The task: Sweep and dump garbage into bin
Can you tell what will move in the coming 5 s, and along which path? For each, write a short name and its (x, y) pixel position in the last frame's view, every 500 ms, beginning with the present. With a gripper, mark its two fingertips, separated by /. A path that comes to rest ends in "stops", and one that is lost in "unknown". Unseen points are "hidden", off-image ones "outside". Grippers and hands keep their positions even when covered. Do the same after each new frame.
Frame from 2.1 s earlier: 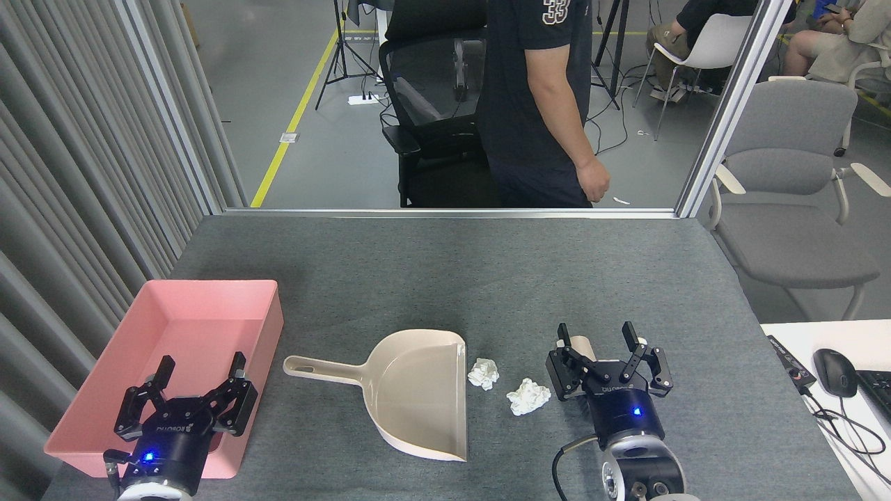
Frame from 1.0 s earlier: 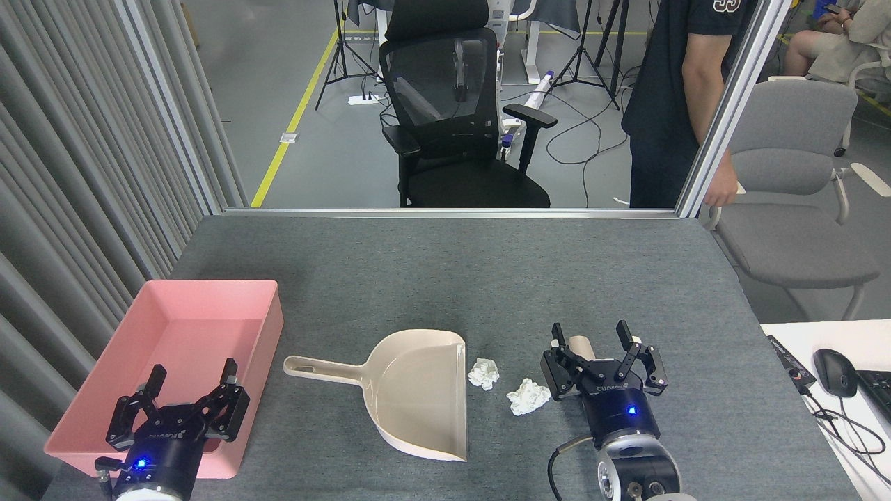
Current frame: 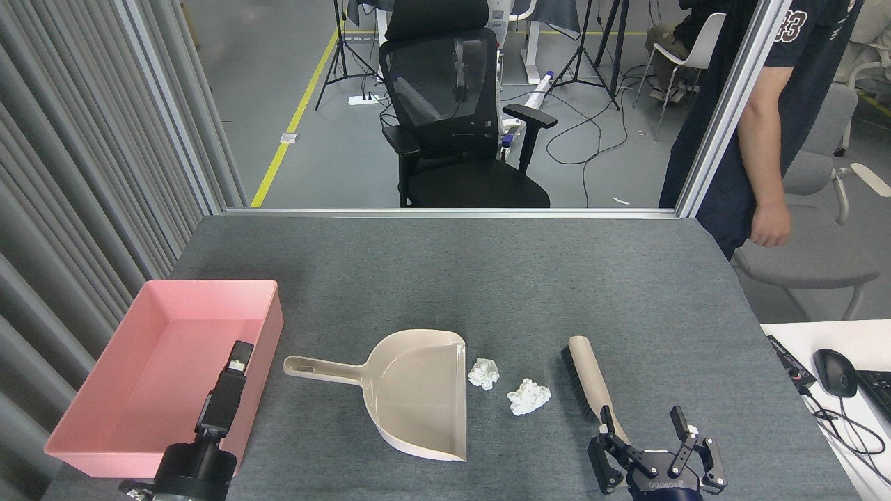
robot's left gripper: (234, 368)/(243, 344) (276, 390)/(279, 363) (292, 403)/(294, 374) (302, 409)/(306, 380) (305, 407)/(308, 378) (307, 401)/(309, 373) stops
robot's right gripper: (676, 408)/(611, 407) (697, 436)/(630, 434) (693, 448)/(628, 447) (688, 459)/(624, 457) (682, 460)/(622, 459) (671, 457)/(624, 456) (655, 452)/(619, 452) (651, 452)/(615, 452) (641, 452)/(607, 453) (631, 452)/(609, 453) (621, 453)/(617, 453)

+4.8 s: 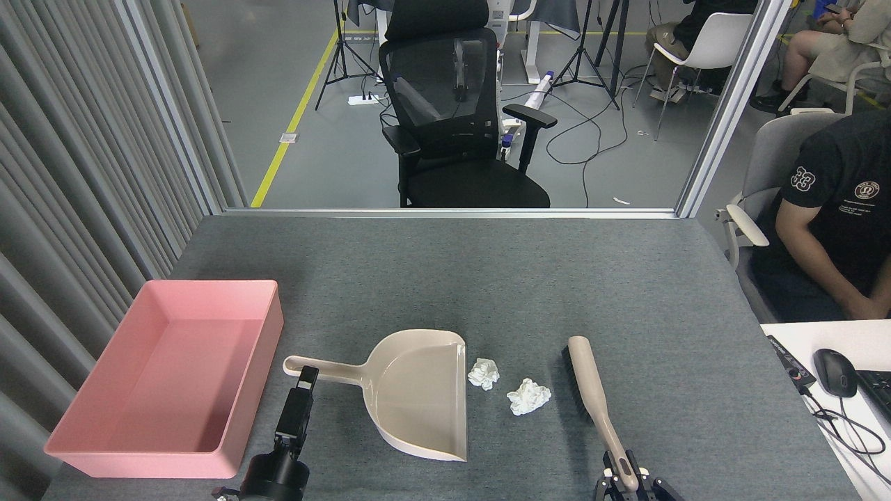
beige dustpan: (406, 390) (406, 390) (406, 390) (408, 389) (408, 388) (408, 388) (412, 384) (409, 385) (388, 384) stops
beige hand brush: (593, 399) (591, 397) (588, 397) (588, 399) (590, 398) (592, 398) (590, 407) (616, 404) (629, 371) (557, 376) (516, 370)
crumpled white paper ball: (483, 373) (483, 373) (483, 373) (483, 373) (483, 373) (485, 372) (525, 348) (537, 331) (533, 332) (504, 336) (465, 345)
crumpled white paper ball: (528, 398) (528, 398) (528, 398) (528, 398) (528, 398) (528, 398) (528, 398) (528, 398) (528, 398) (515, 399) (444, 408)
robot's left gripper: (307, 397)/(310, 369) (314, 402)/(318, 372) (322, 388)/(326, 359) (334, 371)/(337, 351) (328, 376)/(331, 354) (319, 360)/(319, 347) (321, 357)/(321, 350) (318, 351)/(319, 346) (295, 352)/(297, 347) stops
robot's right gripper: (623, 453)/(617, 453) (622, 452)/(618, 452) (619, 452)/(615, 452) (620, 455)/(617, 455) (621, 456)/(617, 456) (623, 457)/(618, 457) (618, 468)/(613, 468) (653, 470)/(648, 470) (666, 416)/(662, 416) (582, 431)/(577, 432) (507, 439)/(502, 441)

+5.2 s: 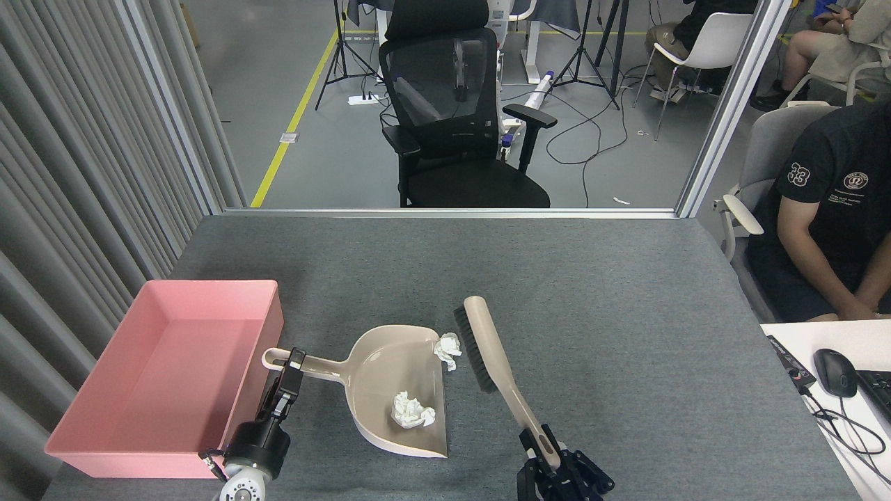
beige dustpan: (386, 387) (386, 388) (386, 388) (386, 389) (386, 390) (381, 382) (366, 361) (295, 317) (155, 307) (82, 329) (72, 314)
beige hand brush: (497, 367) (522, 359) (433, 371) (524, 355) (570, 385) (609, 404) (621, 405) stops
crumpled white paper ball: (447, 349) (459, 352) (432, 347) (409, 362) (405, 365) (403, 357) (389, 336) (324, 292) (187, 282) (119, 305) (121, 297)
crumpled white paper ball: (411, 412) (411, 413) (411, 413) (412, 413) (412, 413) (409, 407) (394, 387) (324, 340) (186, 331) (120, 353) (113, 351)
robot's left gripper: (296, 356)/(299, 351) (294, 360)/(298, 356) (295, 362)/(298, 357) (296, 363)/(299, 358) (296, 363)/(299, 358) (289, 358)/(290, 352) (276, 337)/(277, 331) (193, 298)/(192, 291) (24, 305)/(21, 297) outside outside
robot's right gripper: (534, 427)/(528, 428) (557, 408)/(552, 409) (473, 415)/(467, 416) (548, 404)/(545, 404) (615, 447)/(608, 448) (670, 459)/(613, 458) (682, 433)/(624, 432) (679, 426)/(621, 425) (676, 425)/(619, 425) (681, 423)/(624, 425) (683, 422)/(626, 425)

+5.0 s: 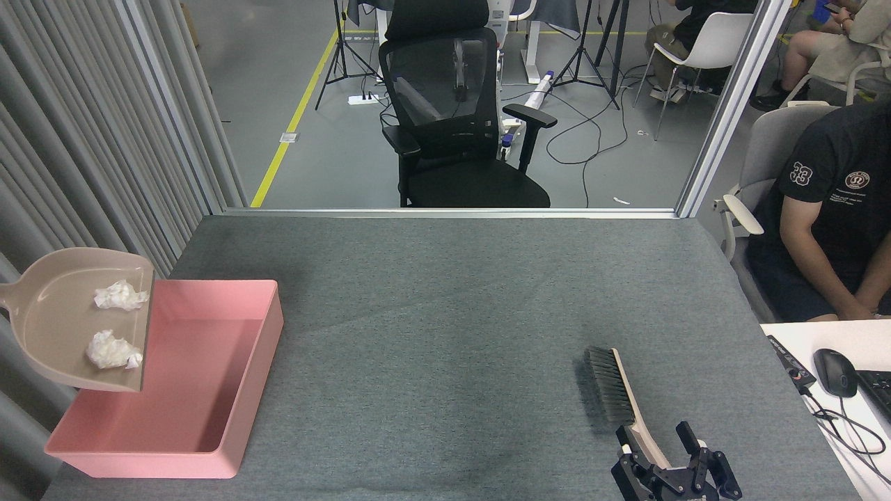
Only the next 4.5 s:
beige dustpan: (72, 315) (50, 288) (187, 232) (376, 307) (420, 357) (431, 366) (434, 378) stops
crumpled white paper ball: (120, 296) (215, 336) (223, 338) stops
crumpled white paper ball: (113, 351) (200, 380) stops
robot's left gripper: outside outside (58, 208)/(56, 200) (285, 297)/(284, 290) (325, 342)/(325, 336) (337, 338)/(338, 331) (340, 356)/(342, 332) (338, 376)/(343, 344) (326, 376)/(343, 350) (305, 358)/(354, 354)
robot's right gripper: (683, 422)/(626, 425) (685, 421)/(629, 424) (695, 415)/(638, 418) (715, 413)/(657, 414) (718, 413)/(660, 415) (717, 415)/(658, 416) (719, 417)/(660, 417) (718, 403)/(659, 403) (712, 365)/(653, 366) (631, 325)/(575, 326)

